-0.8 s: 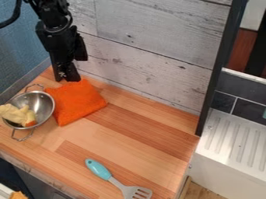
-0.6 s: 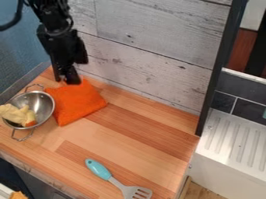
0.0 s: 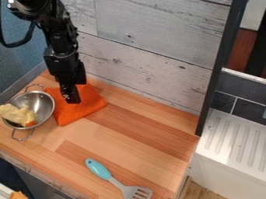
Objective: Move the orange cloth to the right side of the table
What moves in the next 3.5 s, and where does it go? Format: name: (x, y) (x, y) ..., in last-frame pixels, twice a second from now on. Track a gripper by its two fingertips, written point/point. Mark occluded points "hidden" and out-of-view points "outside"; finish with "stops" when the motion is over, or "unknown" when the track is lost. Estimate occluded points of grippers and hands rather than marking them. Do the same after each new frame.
orange cloth: (75, 101) (77, 101) (87, 102) (98, 102) (123, 114) (144, 131) (138, 146) (132, 153)
grey spatula with turquoise handle: (119, 182) (119, 182) (119, 182) (119, 182) (119, 182) (119, 182) (117, 184) (113, 188)
black robot gripper: (73, 103)/(78, 102) (75, 110)/(80, 109) (87, 113)/(92, 111) (99, 115)/(104, 114) (123, 130)/(128, 129) (143, 149)/(148, 147) (138, 162)/(143, 161) (133, 162)/(138, 160)

